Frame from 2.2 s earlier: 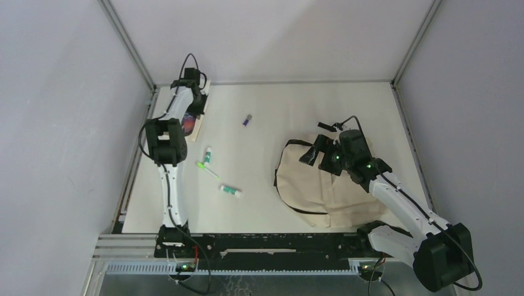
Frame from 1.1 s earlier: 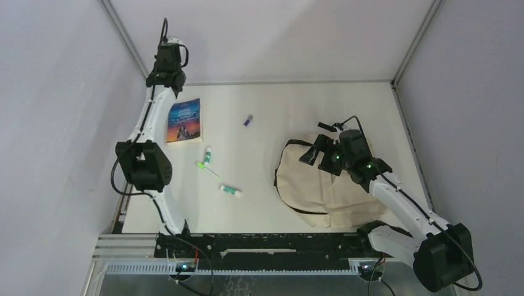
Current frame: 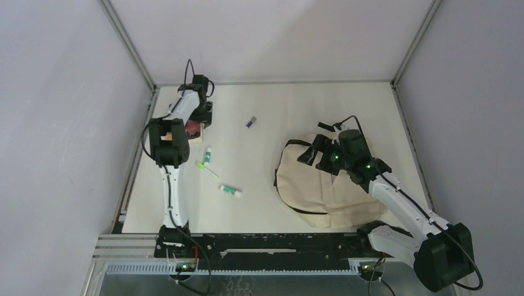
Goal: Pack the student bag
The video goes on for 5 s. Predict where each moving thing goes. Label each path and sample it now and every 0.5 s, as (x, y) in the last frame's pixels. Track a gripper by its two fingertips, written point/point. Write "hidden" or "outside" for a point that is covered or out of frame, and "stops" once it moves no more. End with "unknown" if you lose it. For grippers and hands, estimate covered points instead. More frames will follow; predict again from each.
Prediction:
small purple tube: (251, 122) (246, 120) (244, 119) (239, 118) (234, 117) (230, 117) (226, 117) (225, 117) (225, 117) stops
robot's left gripper: (188, 126)/(203, 128) (191, 124)/(191, 124) (185, 124)/(185, 124) (185, 122)/(185, 122) (183, 116)/(183, 116) (171, 99)/(171, 99) (172, 106)/(192, 107) (184, 123)/(204, 122) (187, 129)/(205, 129) (195, 129)/(195, 129) (191, 127)/(191, 127)

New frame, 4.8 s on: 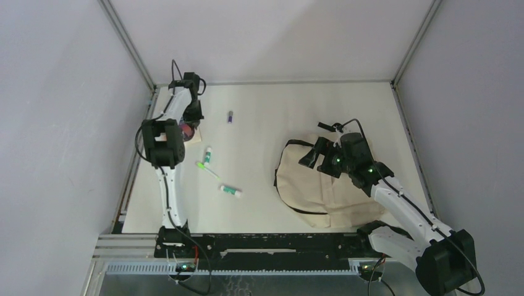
blue paperback book: (182, 124) (184, 124) (187, 123) (187, 123) (187, 123) (187, 122) (187, 121) (187, 121) (196, 121) (207, 120) (206, 120)
robot's left gripper: (194, 129)/(194, 129) (191, 120)/(191, 120) (177, 116)/(196, 112) (160, 139)/(175, 128) (175, 143)/(186, 134) (177, 142)/(186, 133) (169, 137)/(181, 127) (162, 115)/(175, 105) (182, 119)/(194, 112) (190, 122)/(203, 116) (185, 125)/(199, 118)
robot's right gripper: (300, 161)/(317, 168) (299, 161)/(315, 167) (253, 140)/(270, 143) (207, 122)/(220, 126) (202, 130)/(214, 135) (199, 130)/(211, 134) (215, 130)/(229, 133) (240, 141)/(255, 144) (246, 138)/(260, 142) (229, 126)/(245, 130) (216, 129)/(229, 133)

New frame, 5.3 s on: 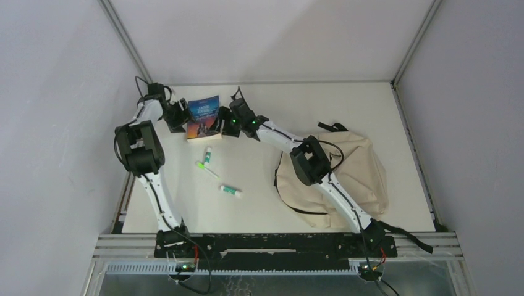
robot's left gripper: (187, 131)/(198, 124) (187, 130)/(191, 127) (186, 123)/(188, 121) (173, 131)/(184, 123) (178, 142)/(188, 134) stops
robot's right gripper: (211, 129)/(223, 133) (217, 129)/(217, 129) (203, 130)/(203, 130) (201, 126)/(204, 127) (209, 125)/(216, 128) (208, 123)/(215, 128) (207, 126)/(213, 130) (206, 125)/(212, 128) stops

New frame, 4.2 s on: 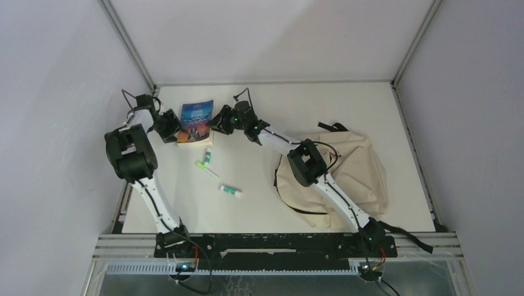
blue paperback book: (196, 123) (196, 123) (195, 124) (193, 128) (191, 133) (210, 125) (230, 116) (249, 112) (249, 131) stops
green and white glue stick: (208, 155) (208, 155) (208, 156) (208, 160) (209, 167) stops
robot's left gripper: (180, 140)/(189, 133) (180, 140)/(189, 133) (180, 139)/(189, 132) (175, 127)/(184, 120) (172, 132)/(181, 124) (166, 123)/(175, 115) (153, 108)/(164, 98) (185, 128)/(198, 115) (207, 146)/(217, 131) (220, 155)/(229, 140) (226, 154)/(230, 139)
robot's right gripper: (206, 125)/(210, 129) (202, 124)/(210, 129) (208, 128)/(208, 128) (195, 128)/(195, 128) (194, 128)/(194, 128) (194, 115)/(194, 115) (207, 99)/(207, 99) (254, 96)/(254, 96) (254, 124)/(254, 124) (253, 114)/(253, 114) (253, 114)/(253, 114)

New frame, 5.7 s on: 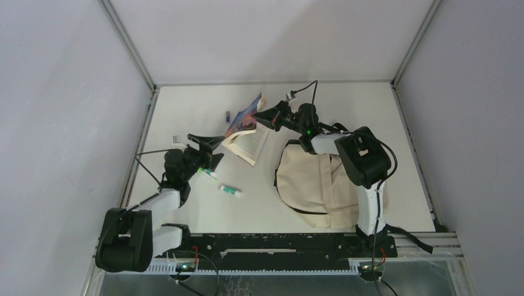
blue paperback book: (247, 130) (245, 132) (245, 130) (251, 123) (259, 109) (259, 108) (260, 108) (254, 113) (250, 113) (247, 114) (212, 127)
robot's left gripper: (223, 153)/(223, 137) (231, 146)/(230, 130) (233, 138)/(232, 135) (240, 124)/(240, 121) (240, 118)/(240, 115) (239, 115)/(237, 112) (239, 116)/(238, 114) (235, 120)/(236, 112) (239, 127)/(241, 120) (238, 125)/(239, 122) (206, 134)/(209, 131)
robot's right gripper: (253, 115)/(253, 115) (251, 118)/(251, 118) (252, 124)/(253, 126) (263, 120)/(271, 131) (274, 120)/(272, 132) (272, 118)/(268, 127) (268, 112)/(266, 115) (260, 115)/(259, 117) (255, 115)/(254, 117) (257, 121)/(254, 129) (262, 143)/(277, 146)

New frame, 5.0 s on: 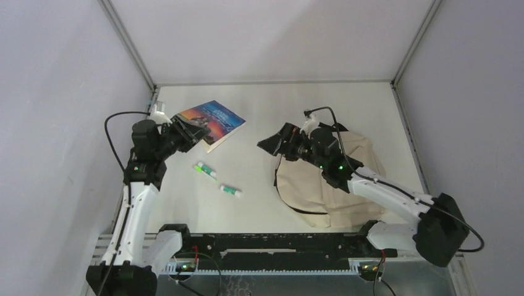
blue paperback book: (211, 125) (216, 137) (224, 143) (236, 152) (266, 163) (296, 170) (314, 169) (319, 171) hidden hidden hidden
robot's left gripper: (206, 132)/(209, 129) (210, 144)/(213, 142) (215, 148)/(219, 146) (224, 156)/(227, 154) (252, 168)/(254, 167) (282, 177)/(285, 176) (311, 174)/(314, 173) (298, 182)/(313, 178) (284, 171)/(301, 173) (226, 154)/(246, 151) (218, 157)/(239, 156)
robot's right gripper: (261, 142)/(275, 146) (280, 169)/(300, 171) (278, 169)/(290, 170) (291, 162)/(291, 162) (310, 151)/(310, 151) (309, 152)/(309, 152) (310, 151)/(310, 151) (313, 152)/(313, 152) (314, 151)/(314, 151) (282, 161)/(282, 161) (281, 134)/(297, 135)

